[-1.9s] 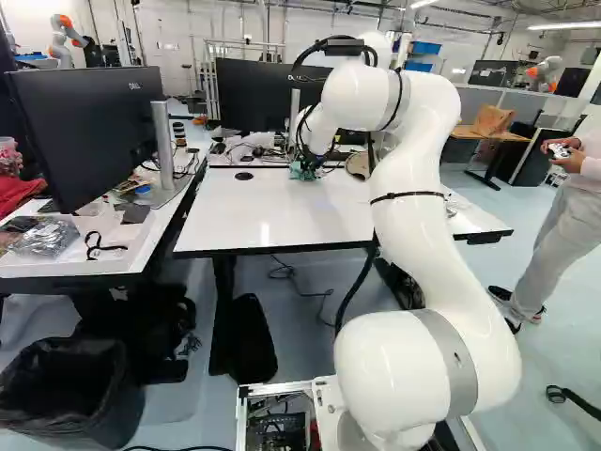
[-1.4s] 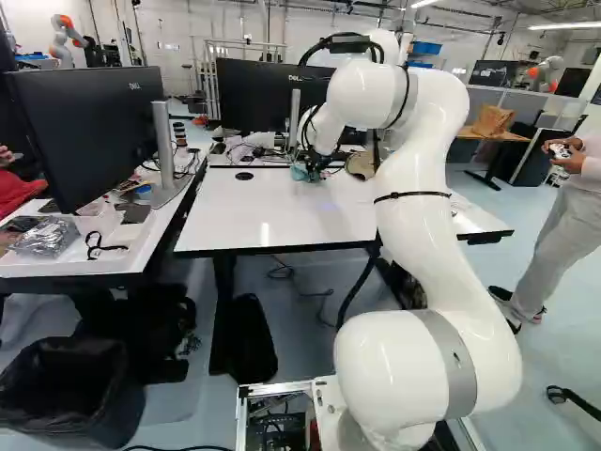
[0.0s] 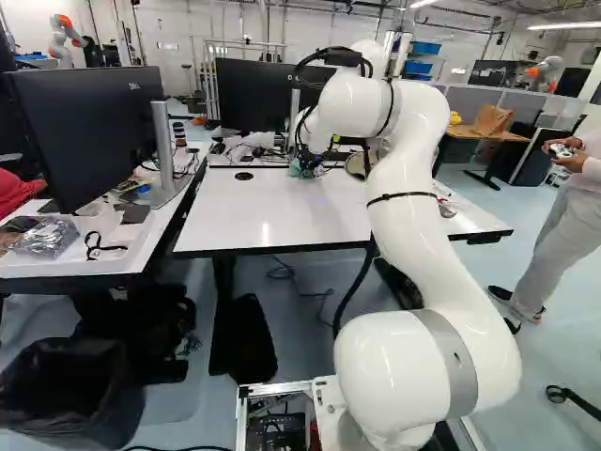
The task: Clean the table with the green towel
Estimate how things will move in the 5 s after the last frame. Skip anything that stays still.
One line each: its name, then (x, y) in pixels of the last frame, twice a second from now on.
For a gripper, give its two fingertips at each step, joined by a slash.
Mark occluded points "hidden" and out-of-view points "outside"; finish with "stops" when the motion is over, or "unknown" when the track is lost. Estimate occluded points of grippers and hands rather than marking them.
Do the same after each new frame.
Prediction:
green towel: (301, 169) (298, 173) (298, 177) (301, 181) (312, 182) (318, 179) (316, 176) (309, 176) (305, 177) (307, 179) (310, 182)
robot's right gripper: (304, 172)/(308, 172) (300, 176)/(304, 176) (302, 181)/(306, 181) (306, 186)/(310, 186) (317, 186)/(322, 186) (324, 183)/(329, 183) (320, 178)/(324, 178) (311, 177)/(315, 177) (308, 181)/(312, 181) (311, 186)/(316, 186) (317, 188)/(321, 188)

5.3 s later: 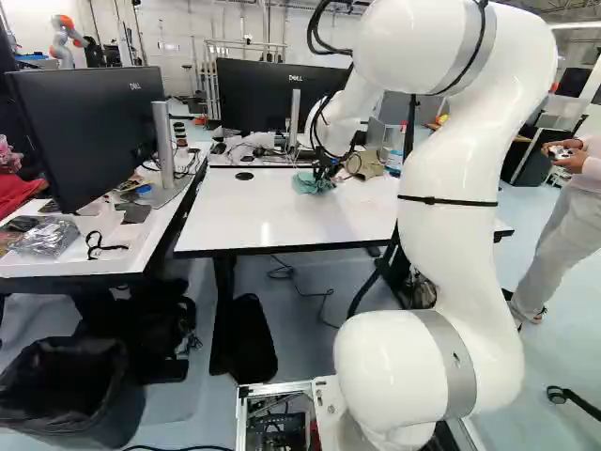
green towel: (312, 183) (311, 182) (305, 185) (302, 188) (302, 190) (307, 184) (320, 177) (335, 176) (350, 176) (363, 177) (376, 178)
robot's right gripper: (317, 184)/(322, 184) (314, 177)/(319, 177) (305, 176)/(310, 176) (302, 182)/(308, 182) (303, 184)/(308, 183) (306, 178)/(311, 178) (320, 169)/(325, 169) (334, 170)/(339, 170) (348, 170)/(353, 171) (362, 171)/(367, 172) (376, 174)/(382, 174)

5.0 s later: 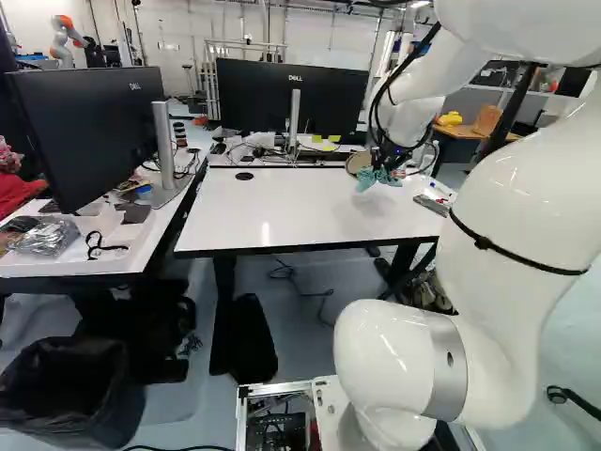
green towel: (377, 178) (375, 187) (375, 195) (375, 199) (375, 200) (376, 200) (377, 200) (380, 197) (373, 192) (366, 193) (359, 195)
robot's right gripper: (375, 173)/(381, 174) (376, 182)/(381, 182) (374, 191)/(379, 191) (371, 199)/(377, 200) (371, 202)/(376, 203) (371, 204)/(376, 205) (378, 204)/(383, 205) (381, 198)/(386, 199) (372, 193)/(376, 194) (360, 193)/(365, 194) (356, 198)/(361, 198)

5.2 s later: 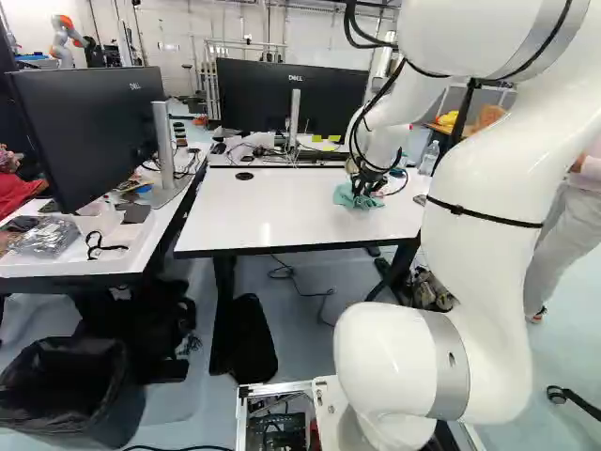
green towel: (356, 196) (361, 198) (365, 200) (368, 200) (365, 195) (356, 193) (352, 192) (345, 190) (335, 191) (329, 194) (329, 193)
robot's right gripper: (356, 201)/(361, 202) (359, 208)/(365, 209) (370, 208)/(376, 209) (373, 202)/(378, 203) (365, 196)/(370, 197) (353, 195)/(358, 195) (350, 193)/(355, 194) (344, 184)/(349, 185) (334, 183)/(338, 183) (327, 188)/(332, 188) (327, 188)/(332, 188)

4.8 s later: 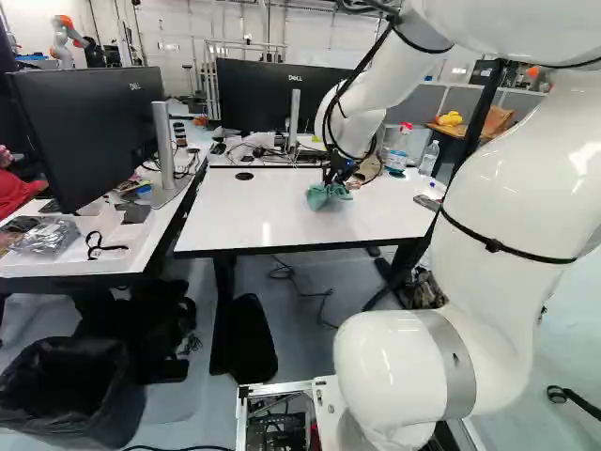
green towel: (327, 195) (332, 190) (347, 181) (362, 179) (364, 188) (363, 194) (362, 196) (362, 197) (363, 197) (367, 196) (369, 194)
robot's right gripper: (326, 188)/(332, 188) (332, 182)/(337, 182) (346, 174)/(351, 175) (359, 174)/(364, 175) (363, 182)/(368, 183) (361, 191)/(366, 191) (359, 198)/(364, 199) (359, 200)/(364, 201) (362, 203)/(367, 204) (372, 201)/(377, 202) (371, 195)/(376, 196)

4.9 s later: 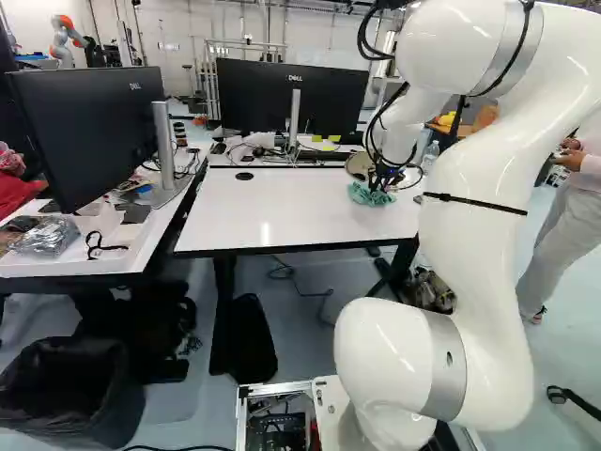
green towel: (370, 195) (364, 194) (358, 194) (359, 196) (365, 196) (368, 193) (365, 193) (361, 196) (359, 196) (350, 191) (339, 188)
robot's right gripper: (372, 196)/(377, 197) (362, 193)/(367, 194) (355, 197)/(360, 197) (360, 202)/(365, 202) (371, 200)/(376, 201) (372, 195)/(376, 196) (363, 195)/(367, 195) (359, 200)/(364, 201) (360, 200)/(365, 201) (350, 187)/(355, 188) (338, 180)/(343, 180)

